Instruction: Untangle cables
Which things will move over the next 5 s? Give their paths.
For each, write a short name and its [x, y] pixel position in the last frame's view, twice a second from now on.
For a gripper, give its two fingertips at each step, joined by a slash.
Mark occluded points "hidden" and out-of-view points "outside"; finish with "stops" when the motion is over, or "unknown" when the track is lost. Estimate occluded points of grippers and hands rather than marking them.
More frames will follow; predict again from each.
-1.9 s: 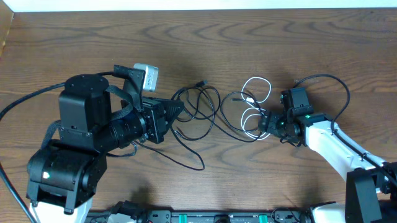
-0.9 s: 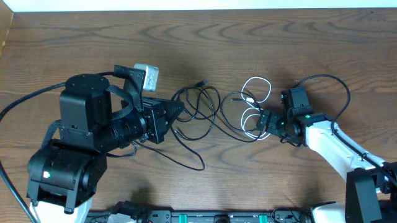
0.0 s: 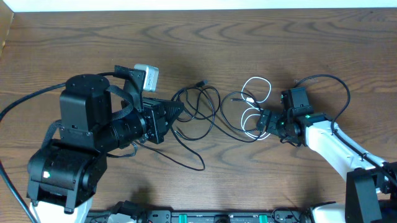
white cable: [256, 109] [256, 109] [256, 109] [256, 109] [256, 110] [256, 110] [256, 110] [254, 109] [262, 98] [318, 59] [339, 65]
long black cable: [200, 128] [200, 128] [200, 128] [200, 128] [200, 128] [200, 128] [201, 128] [201, 127] [201, 123] [207, 110] [196, 110]
robot's left gripper: [181, 106]/[182, 106] [181, 106]/[182, 106] [181, 106]/[182, 106] [181, 106]/[182, 107] [181, 107]/[182, 107] [183, 103]/[184, 103] [184, 102]/[185, 103] [184, 102]/[185, 103] [184, 102]/[185, 103] [148, 111]/[149, 111] [75, 123]/[76, 121]
robot's right gripper: [258, 123]/[284, 132] [258, 123]/[284, 132] [258, 123]/[284, 132] [257, 112]/[282, 120] [253, 114]/[276, 123] [261, 123]/[274, 128] [267, 120]/[274, 123] [264, 125]/[269, 127] [268, 122]/[268, 122] [361, 40]/[361, 40] outside

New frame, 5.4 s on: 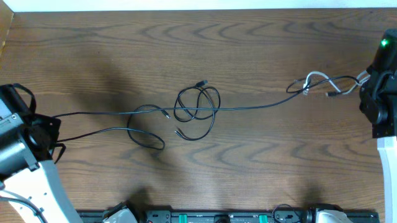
white cable: [342, 82] [273, 126] [233, 141] [233, 141] [234, 142] [234, 137] [234, 131] [276, 123] [317, 114] [316, 118] [312, 114]
long black cable: [183, 113] [152, 129] [174, 138] [177, 139] [181, 143] [180, 143] [180, 142] [186, 135] [191, 127] [181, 132] [188, 138]
short black cable: [197, 110] [197, 110] [197, 110] [197, 110] [197, 110] [197, 110] [197, 110] [200, 106] [203, 103] stops
robot's left gripper: [43, 139]/[43, 138] [49, 135]/[50, 134] [120, 96]/[120, 96] [136, 104]/[137, 104] [148, 110]/[149, 110] [149, 110]/[150, 110] [144, 111]/[145, 111] [118, 117]/[119, 116] [89, 123]/[90, 122] [74, 126]/[74, 125] [112, 111]/[120, 105]
robot's right gripper: outside outside [317, 63]/[340, 74] [238, 106]/[264, 103] [233, 125]/[254, 117] [230, 130]/[244, 120] [246, 114]/[246, 114] [354, 66]/[354, 66] outside outside [388, 66]/[388, 66]

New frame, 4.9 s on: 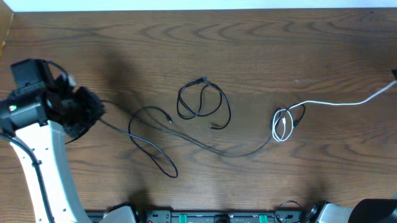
white cable: [313, 113] [308, 115] [306, 71] [333, 92] [322, 89] [300, 77] [288, 74] [279, 74] [271, 74] [273, 74] [270, 79]
long black cable: [187, 136] [189, 146] [186, 143] [192, 149] [193, 149] [192, 148] [191, 147] stops
robot's left gripper: [105, 112]/[108, 108] [124, 110]/[145, 99] [124, 110]/[146, 99] [125, 112]/[146, 100] [133, 114]/[155, 104] [183, 101]/[205, 106] [229, 75]/[250, 88] [263, 52]/[285, 72] [269, 31]/[288, 42] [275, 28]/[287, 34] [276, 42]/[277, 42]
robot's right gripper: outside [345, 44]/[345, 44] outside outside outside outside outside outside outside outside outside

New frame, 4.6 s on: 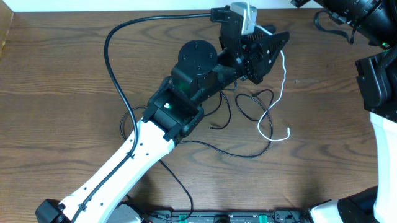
white cable: [273, 74] [270, 80] [262, 81] [244, 72] [229, 65] [215, 58] [203, 53] [202, 56] [225, 61] [231, 84] [235, 71]
robot's left gripper: [276, 29]/[286, 33] [272, 48]/[273, 48] [237, 57]/[239, 57] [248, 28]/[249, 28] [239, 24]/[240, 24] [213, 2]/[214, 2] outside [190, 4]/[191, 3] [147, 55]/[171, 41] [182, 67]/[209, 68] [202, 55]/[226, 72]
robot's right gripper: outside outside [329, 14]/[362, 37] [269, 77]/[302, 74] [235, 97]/[260, 85] [232, 100]/[254, 85] [214, 88]/[231, 66] [217, 69]/[217, 69] [227, 62]/[227, 62] [227, 56]/[227, 56] [223, 37]/[223, 37]

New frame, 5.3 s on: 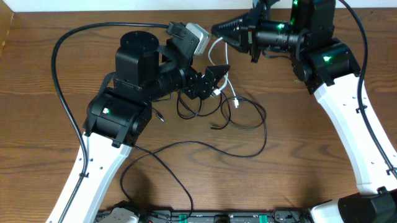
white cable: [223, 71] [218, 74] [214, 75] [212, 71] [211, 65] [207, 73] [196, 66] [184, 45] [173, 27] [146, 33] [137, 37]
robot's left gripper: [204, 48]/[228, 67] [211, 41]/[225, 51] [217, 45]/[218, 46] [212, 49]/[213, 49] [219, 10]/[220, 11] [214, 17]/[216, 17] [201, 29]/[202, 29] outside outside [66, 0]/outside [36, 51]/[50, 31]
robot's right gripper: [213, 28]/[213, 28] [210, 33]/[210, 33] [209, 34]/[209, 34] [235, 26]/[248, 45] [254, 69]/[281, 78] [235, 95]/[261, 99] [235, 97]/[261, 100] [235, 96]/[261, 100] [235, 95]/[260, 98] [236, 99]/[261, 103] [226, 106]/[251, 108]

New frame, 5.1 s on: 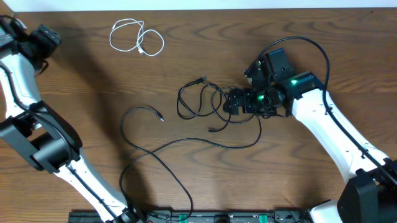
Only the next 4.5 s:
white cable: [136, 37] [136, 37] [136, 37] [122, 30] [108, 24] [92, 26] [85, 28] stops
robot's left gripper: [47, 55]/[60, 35] [100, 27]/[121, 17] [133, 39]/[156, 40] [136, 38]/[140, 38] [93, 14]/[94, 14] [47, 34]/[76, 25] [69, 42]/[97, 27] [136, 86]/[164, 73] [141, 120]/[172, 110] [126, 140]/[157, 123]
robot's right gripper: [224, 108]/[250, 109] [224, 109]/[250, 110] [224, 109]/[251, 109] [225, 109]/[252, 109] [225, 110]/[252, 110] [225, 111]/[252, 112] [226, 117]/[253, 118] [225, 117]/[252, 120] [247, 111]/[273, 120] [240, 114]/[266, 121]

